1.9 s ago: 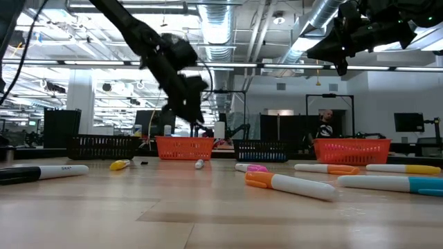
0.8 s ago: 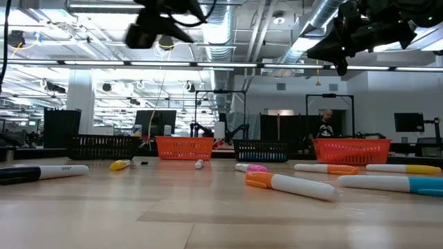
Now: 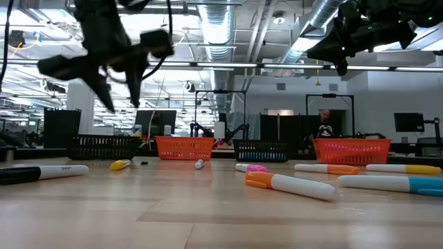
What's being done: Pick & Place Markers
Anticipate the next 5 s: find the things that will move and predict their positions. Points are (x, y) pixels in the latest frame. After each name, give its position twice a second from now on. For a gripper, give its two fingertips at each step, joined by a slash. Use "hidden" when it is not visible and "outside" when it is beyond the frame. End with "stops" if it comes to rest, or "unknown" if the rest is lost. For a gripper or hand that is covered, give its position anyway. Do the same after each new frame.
yellow-capped marker: (121, 165) (121, 165) (128, 164) (131, 164) (129, 164) (127, 164) (130, 146) (139, 102) (148, 58) (142, 60) (126, 92)
robot's left gripper: (116, 114)/(137, 109) (124, 140)/(145, 134) (120, 162)/(142, 156) (111, 179)/(134, 175) (110, 179)/(130, 176) (120, 177)/(128, 175) (118, 161)/(126, 160) (133, 121)/(139, 118) (154, 40)/(157, 33) (139, 91)/(143, 87) (114, 117)/(117, 117)

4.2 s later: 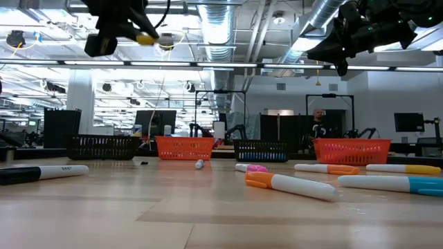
yellow-capped marker: (152, 41) (135, 73) (119, 104) hidden hidden hidden hidden hidden hidden hidden hidden
robot's left gripper: (155, 45)/(158, 39) (125, 108)/(129, 105) (111, 119)/(113, 119) (104, 124)/(106, 125) (92, 147)/(94, 148) (92, 146)/(96, 149) (99, 133)/(106, 134) (118, 100)/(127, 94) (127, 99)/(135, 89) (91, 103)/(105, 88) (67, 130)/(86, 119)

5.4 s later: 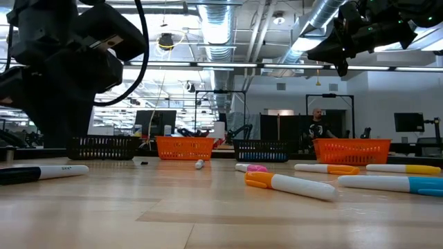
black-capped marker: (40, 174) (40, 174) (40, 174) (27, 172) (31, 172) (97, 146) (151, 111) (166, 112) (163, 130) (128, 106) (109, 115)
robot's left gripper: (61, 145)/(80, 136) (48, 177)/(67, 172) (23, 191)/(43, 187) (15, 191)/(23, 190) (29, 189)/(38, 188) (103, 151)/(110, 149) (161, 112)/(165, 108) (172, 113)/(176, 109) (161, 134)/(166, 132) (128, 109)/(132, 108) (106, 116)/(108, 117)

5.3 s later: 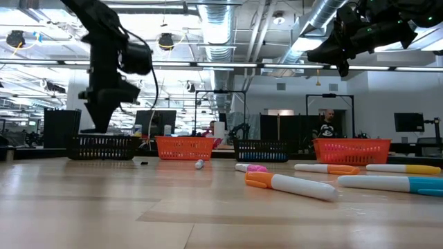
robot's left gripper: (100, 132)/(102, 133) (96, 146)/(96, 147) (101, 146)/(102, 148) (101, 146)/(104, 148) (109, 129)/(113, 130) (154, 77)/(160, 69) (197, 50)/(203, 36) (217, 76)/(225, 62) (229, 56)/(236, 40) (242, 45)/(251, 29) (210, 135)/(224, 128)
robot's right gripper: (307, 56)/(307, 59) (307, 56)/(307, 59) (307, 56)/(307, 59) (307, 56)/(307, 59) (307, 56)/(307, 59) (299, 38)/(299, 42) (300, 26)/(299, 30) (302, 19)/(301, 24) (304, 20)/(302, 25) (299, 29)/(298, 33) (297, 35)/(296, 38)

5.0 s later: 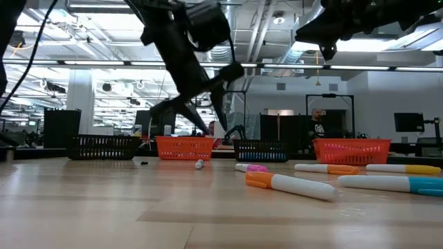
purple-capped marker: (199, 164) (199, 164) (199, 164) (193, 164) (187, 163) (177, 164) (170, 164) (170, 164) (169, 164) (169, 163) (174, 164)
robot's left gripper: (210, 135)/(224, 128) (204, 143)/(219, 137) (199, 153)/(214, 147) (197, 155)/(213, 150) (185, 178)/(202, 174) (155, 179)/(173, 178) (154, 178)/(171, 178) (158, 173)/(175, 172) (156, 166)/(172, 166) stops
robot's right gripper: (297, 35)/(296, 38) (305, 42)/(304, 45) (326, 40)/(325, 43) (326, 37)/(325, 41) stops

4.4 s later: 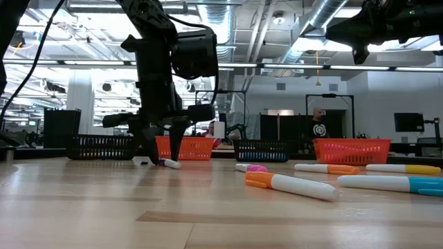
purple-capped marker: (168, 163) (173, 164) (178, 164) (176, 164) (176, 164) (176, 164) (175, 164) (172, 163) (167, 162) (162, 161) (169, 104)
robot's left gripper: (156, 168)/(173, 167) (158, 168)/(175, 166) (154, 167)/(171, 165) (165, 151)/(183, 147) (178, 148)/(189, 145) (168, 157)/(175, 156) (168, 163)/(174, 163) (180, 169)/(186, 169) (170, 176)/(173, 177) (170, 168)/(172, 168) (184, 119)/(187, 118)

